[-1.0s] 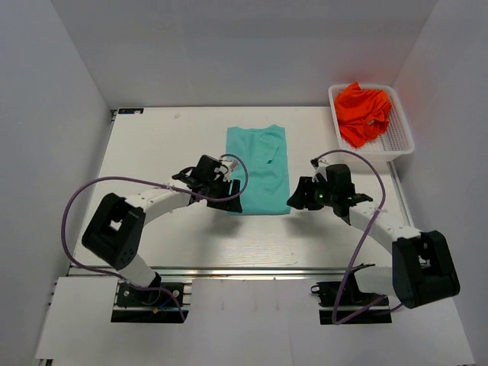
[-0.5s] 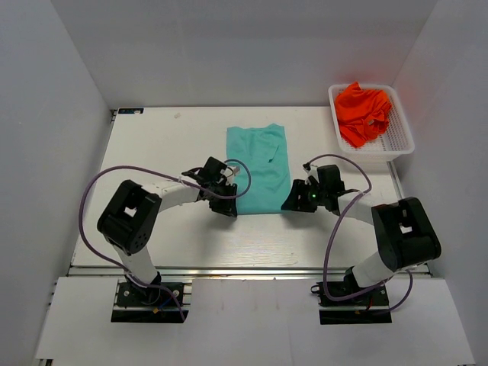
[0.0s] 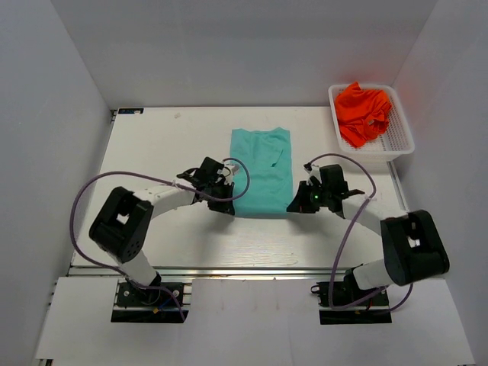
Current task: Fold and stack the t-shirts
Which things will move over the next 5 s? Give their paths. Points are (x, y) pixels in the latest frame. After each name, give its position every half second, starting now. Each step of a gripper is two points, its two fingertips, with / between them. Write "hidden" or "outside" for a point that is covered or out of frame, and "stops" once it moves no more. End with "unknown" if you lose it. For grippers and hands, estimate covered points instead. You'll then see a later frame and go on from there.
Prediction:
teal t-shirt: (262, 173) (259, 181) (259, 184) (259, 173) (258, 161) (262, 154) (261, 154) (259, 160) (252, 196) (252, 202) (252, 204)
robot's left gripper: (233, 213)/(233, 213) (233, 202)/(233, 202) (231, 178)/(231, 178) (228, 161)/(228, 161) (230, 141)/(231, 141) (225, 131)/(243, 133) (239, 135)/(254, 138) (243, 157)/(256, 158) (221, 196)/(238, 199) (211, 180)/(228, 181) (227, 177)/(227, 177)
robot's right gripper: (289, 209)/(289, 209) (293, 199)/(293, 199) (293, 175)/(293, 175) (289, 157)/(289, 157) (286, 141)/(286, 141) (283, 127)/(299, 134) (271, 133)/(286, 138) (272, 151)/(285, 160) (266, 197)/(281, 199) (268, 180)/(285, 180) (278, 178)/(278, 178)

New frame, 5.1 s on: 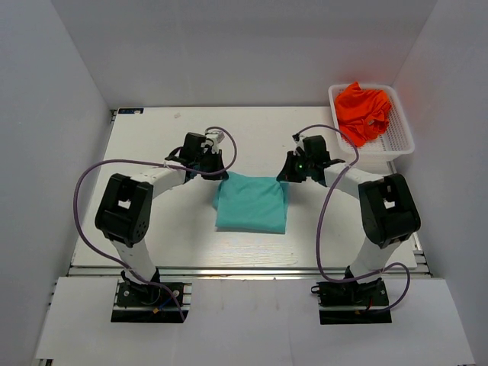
teal t-shirt: (252, 203) (256, 203) (257, 202) (258, 195) (258, 195) (258, 195) (229, 174) (177, 140) (153, 134) (150, 133) (149, 132)
robot's left gripper: (228, 176)/(228, 176) (233, 176)/(233, 176) (236, 175)/(236, 175) (222, 171)/(239, 172) (217, 170)/(237, 172) (232, 194)/(237, 194) (214, 163)/(214, 163) (154, 135)/(154, 135) (125, 127)/(125, 127) (121, 128)/(122, 128) (106, 118)/(130, 117)
robot's right gripper: (278, 178)/(278, 178) (290, 178)/(290, 178) (294, 182)/(294, 182) (285, 170)/(292, 171) (283, 164)/(301, 165) (285, 172)/(304, 175) (293, 170)/(313, 173) (291, 155)/(311, 158) (290, 152)/(309, 156) (289, 150)/(308, 154) (288, 147)/(307, 150)

